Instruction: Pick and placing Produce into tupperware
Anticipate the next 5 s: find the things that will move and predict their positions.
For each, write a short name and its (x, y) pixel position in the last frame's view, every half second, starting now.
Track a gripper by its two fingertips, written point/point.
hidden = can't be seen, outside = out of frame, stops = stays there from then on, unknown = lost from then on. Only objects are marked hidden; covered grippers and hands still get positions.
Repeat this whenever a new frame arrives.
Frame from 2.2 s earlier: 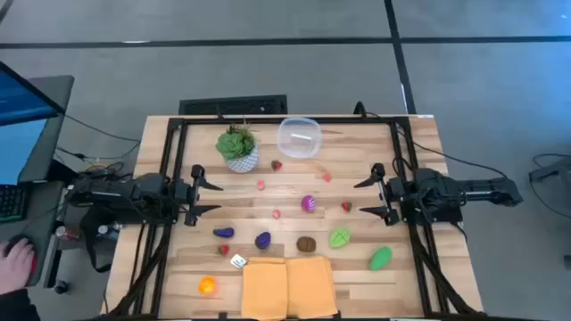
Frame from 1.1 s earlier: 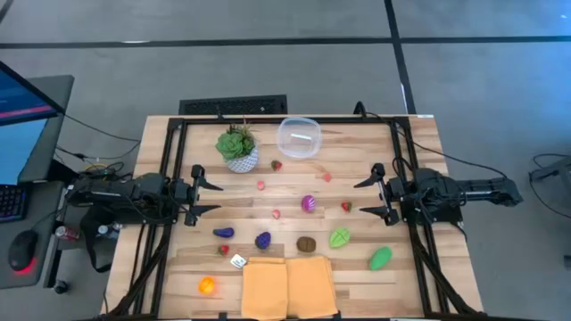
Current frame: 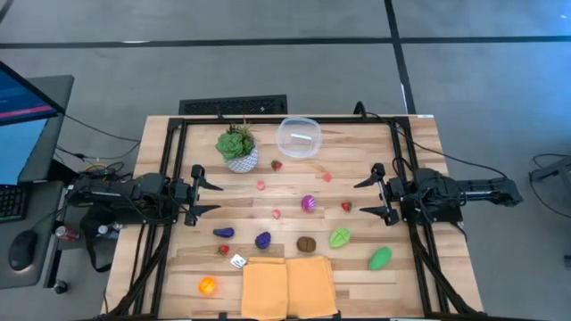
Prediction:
robot's right gripper: (360, 210)/(354, 187) (360, 210)/(354, 187) (360, 210)/(354, 187) (364, 206)/(356, 185) (364, 206)/(358, 182) (361, 200)/(358, 176) (363, 199)/(358, 176) (354, 192)/(354, 176) (338, 187)/(342, 171) (329, 184)/(334, 170) (327, 181)/(333, 167)

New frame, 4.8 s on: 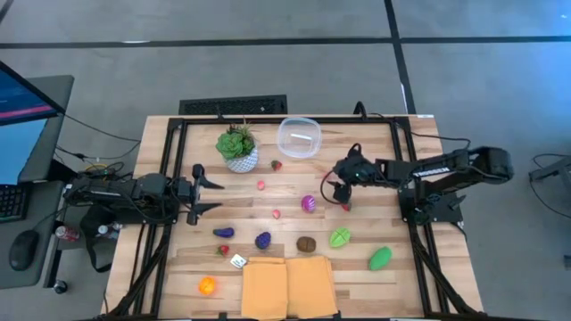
small pink toy fruit: (327, 177) (327, 177) (327, 177) (327, 177) (327, 177) (327, 177) (327, 177) (327, 177) (325, 175) (315, 165) (315, 146)
robot's right gripper: (328, 182)/(333, 168) (326, 185)/(331, 172) (324, 184)/(329, 171) (323, 185)/(329, 172) (323, 183)/(329, 171) (324, 181)/(328, 173) (325, 180)/(328, 174) (325, 180)/(327, 174) (322, 178)/(324, 173) (312, 167)/(314, 161) (311, 143)/(314, 138)

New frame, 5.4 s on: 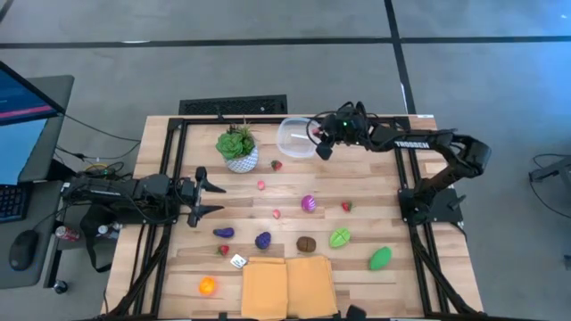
small pink toy fruit: (316, 131) (304, 133) (302, 132) (304, 130) stops
robot's left gripper: (227, 193)/(224, 207) (227, 192)/(225, 206) (227, 192)/(225, 206) (227, 192)/(225, 206) (227, 192)/(225, 206) (227, 192)/(225, 207) (229, 205)/(227, 218) (233, 211)/(231, 224) (240, 207)/(238, 220) (245, 194)/(247, 208) (257, 188)/(262, 200)
robot's right gripper: (313, 134)/(317, 129) (301, 135)/(304, 130) (299, 135)/(302, 130) (298, 139)/(305, 128) (299, 149)/(303, 135) (317, 182)/(320, 168) (321, 207)/(321, 191) (320, 214)/(320, 198) (321, 221)/(321, 204) stops

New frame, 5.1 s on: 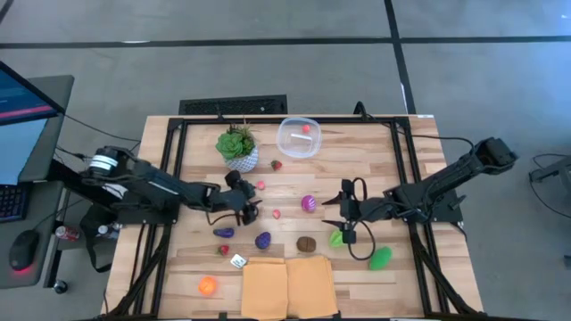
small pink toy fruit: (260, 185) (260, 185) (260, 185) (261, 186) (263, 188) (264, 189) (266, 190) (268, 189) (278, 183) (289, 168) (297, 148)
robot's left gripper: (257, 188)/(262, 199) (256, 178)/(262, 189) (257, 177)/(263, 187) (260, 181)/(265, 192) (261, 182)/(266, 193) (264, 183)/(269, 193) (265, 186)/(268, 192) (266, 187)/(269, 192) (281, 182)/(283, 188) (294, 164)/(298, 170) (299, 144)/(302, 150)

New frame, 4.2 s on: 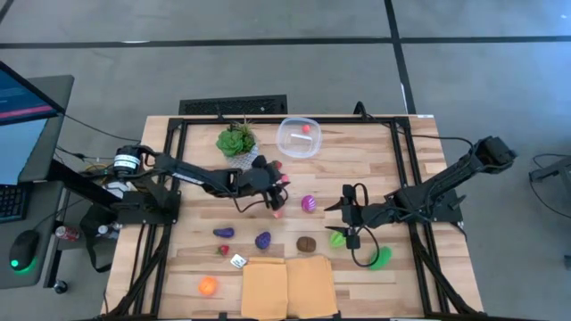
small pink toy fruit: (284, 179) (292, 160) (299, 141) (300, 130) hidden hidden hidden hidden hidden hidden hidden
robot's left gripper: (287, 176)/(289, 181) (297, 156)/(300, 162) (301, 138)/(304, 144) (299, 123)/(302, 129) (311, 127)/(313, 133) (308, 125)/(310, 130) (305, 130)/(306, 136) (305, 133)/(307, 138) (304, 130)/(306, 139) (291, 142)/(291, 153) (281, 154)/(281, 165)

